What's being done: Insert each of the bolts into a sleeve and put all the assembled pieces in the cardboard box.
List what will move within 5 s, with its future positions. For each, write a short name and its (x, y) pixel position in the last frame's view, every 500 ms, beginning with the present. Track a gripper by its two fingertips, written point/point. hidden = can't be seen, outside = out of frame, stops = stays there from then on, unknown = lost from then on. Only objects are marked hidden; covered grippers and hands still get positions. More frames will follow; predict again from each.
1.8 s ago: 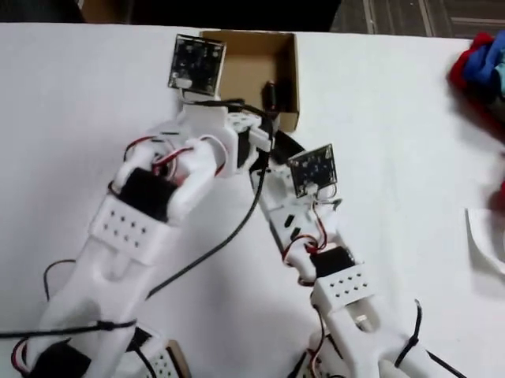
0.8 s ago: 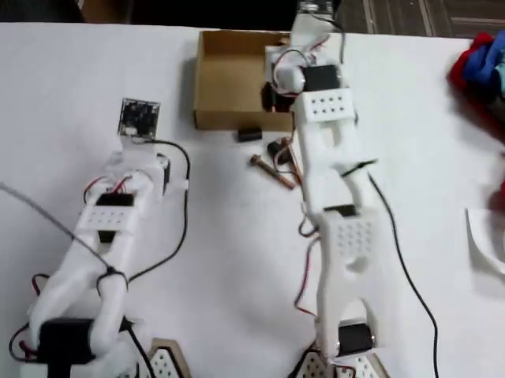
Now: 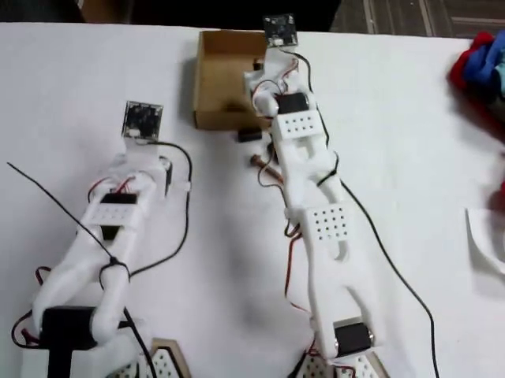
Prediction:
copper bolt: (260, 73) (259, 82) (259, 90) (259, 96) hidden hidden (259, 96) stops
black sleeve: (259, 69) (258, 77) hidden hidden hidden hidden (257, 94) stops
right gripper: (252, 76)/(267, 73) (251, 83)/(266, 80) (250, 90)/(266, 87) (249, 93)/(267, 90) (252, 103)/(271, 99) (249, 130)/(263, 119) (250, 145)/(255, 127) (251, 148)/(254, 129) (249, 151)/(252, 132) (248, 148)/(251, 134) (248, 147)/(251, 135)

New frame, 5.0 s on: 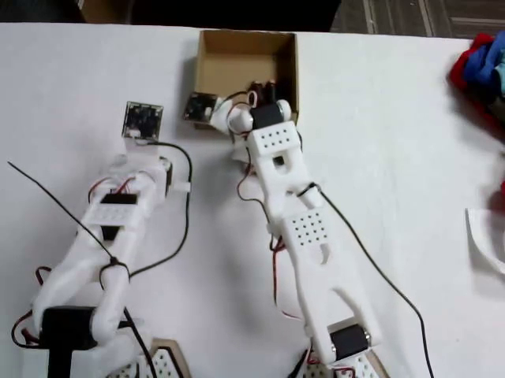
copper bolt: (271, 177) (267, 184) hidden hidden hidden (266, 187) (266, 187) (267, 187) (269, 187) (271, 187) (269, 191)
left gripper: (146, 163)/(163, 165) (146, 163)/(163, 165) (137, 164)/(154, 165) (122, 167)/(140, 165) (107, 169)/(125, 165) (103, 168)/(121, 164) (151, 167)/(169, 168) (196, 172)/(213, 172) (220, 180)/(236, 174) (245, 187)/(258, 176) (248, 191)/(264, 181)
right gripper: (248, 147)/(251, 135) (235, 147)/(241, 135) (225, 151)/(233, 140) (218, 159)/(227, 148) (211, 166)/(220, 156) (225, 153)/(234, 143) (295, 144)/(306, 135) (347, 157)/(359, 151) (368, 177)/(381, 174) (390, 197)/(403, 197) (395, 199)/(408, 200)

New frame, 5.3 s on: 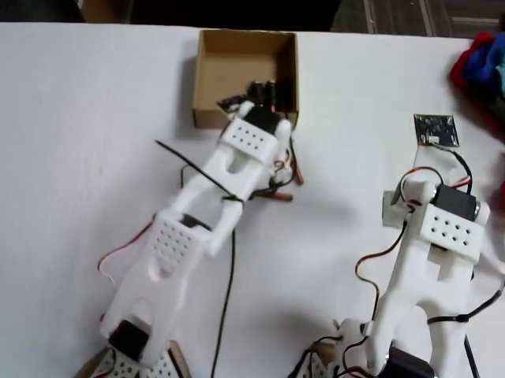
copper bolt: (267, 194) (260, 196) (255, 196) (252, 198) (253, 195) (255, 187) (253, 183) (238, 195) hidden hidden hidden
left gripper: (248, 193)/(264, 184) (245, 187)/(267, 192) (240, 187)/(262, 193) (234, 187)/(255, 192) (234, 203)/(253, 203) (232, 196)/(250, 189) (229, 190)/(246, 179) (222, 188)/(236, 182) (212, 174)/(225, 181) (212, 176)/(224, 184) (210, 177)/(223, 185)
right gripper: (395, 198)/(409, 198) (395, 198)/(409, 198) (395, 198)/(408, 199) (394, 199)/(408, 200) (392, 202)/(406, 203) (390, 205)/(404, 206) (390, 207)/(403, 208) (394, 209)/(407, 209) stops

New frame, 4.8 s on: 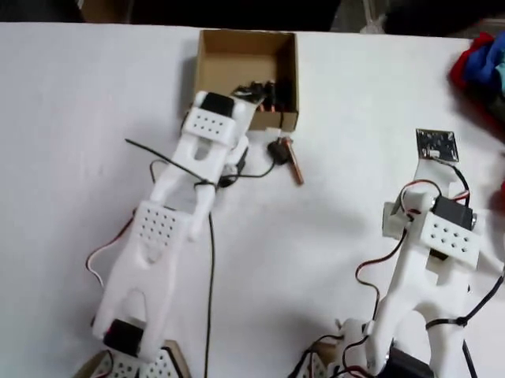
copper bolt: hidden hidden hidden hidden hidden (230, 96) (235, 97) (243, 95) (246, 95) (245, 98) (262, 103)
black sleeve: hidden hidden hidden hidden hidden (263, 183) (257, 167) (255, 155) (256, 156) (256, 157) hidden
left gripper: (211, 176)/(223, 184) (209, 178)/(223, 185) (215, 180)/(223, 184) (219, 147)/(228, 151) (221, 125)/(232, 130) (222, 103)/(237, 109) (227, 95)/(243, 101) (235, 93)/(251, 100) (238, 93)/(254, 100) (237, 96)/(253, 103) (252, 103)/(269, 110)
right gripper: (395, 209)/(409, 209) (395, 209)/(409, 209) (395, 209)/(409, 209) (368, 217)/(382, 216) (319, 200)/(335, 197) (271, 184)/(287, 178) (248, 163)/(264, 156) (246, 153)/(263, 146) (247, 154)/(264, 147) (247, 155)/(264, 149) (251, 149)/(267, 143)

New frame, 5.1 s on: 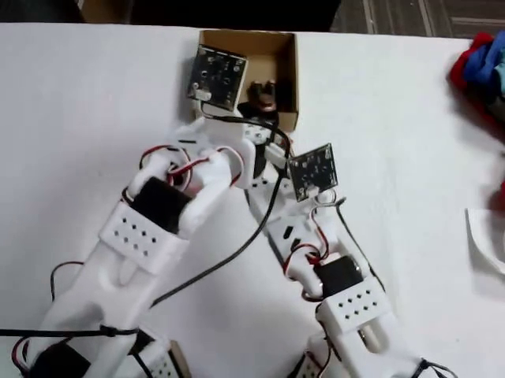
copper bolt: (266, 105) (266, 115) (267, 123) (266, 130) (267, 136) (270, 138) (275, 83) (253, 47) (241, 47) (240, 65) (239, 83)
black sleeve: hidden hidden hidden (266, 145) (267, 145) (271, 145) (275, 87) (253, 48) (241, 46) (240, 63) (239, 80)
left gripper: (256, 104)/(273, 112) (257, 112)/(273, 121) (258, 119)/(274, 128) (242, 109)/(269, 121) (232, 95)/(261, 110) (196, 85)/(229, 92) (163, 132)/(189, 137) (161, 156)/(184, 160) (164, 163)/(185, 166) stops
right gripper: (252, 147)/(268, 142) (256, 144)/(273, 139) (259, 141)/(276, 136) (257, 141)/(275, 136) (258, 140)/(276, 135) (262, 139)/(280, 133) (267, 88)/(283, 83) (245, 53)/(261, 49) (233, 53)/(249, 49) (232, 70)/(248, 66) (231, 87)/(247, 83)

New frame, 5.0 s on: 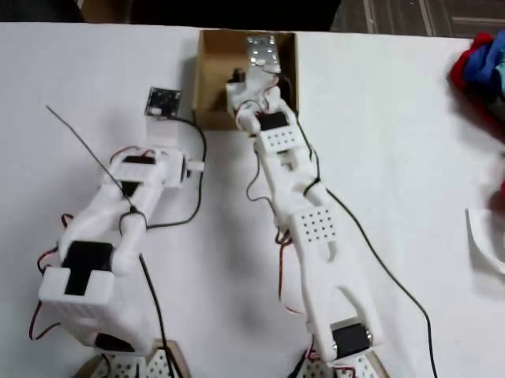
copper bolt: (239, 83) (240, 86) (242, 90) (243, 94) (243, 94) (243, 94) hidden (243, 94) stops
black sleeve: (239, 80) (240, 84) (241, 88) (241, 92) (241, 92) (241, 92) hidden (241, 92) stops
black sleeve: (278, 152) (278, 152) (278, 152) (278, 152) hidden hidden hidden hidden (271, 158) (269, 159) hidden
right gripper: (231, 87)/(247, 83) (244, 100)/(260, 94) (256, 113)/(273, 106) (269, 126)/(286, 117) (268, 143)/(285, 131) (268, 160)/(284, 145) (267, 163)/(282, 146) (257, 168)/(275, 149) (251, 175)/(273, 158) (251, 175)/(272, 159) (254, 176)/(269, 161)

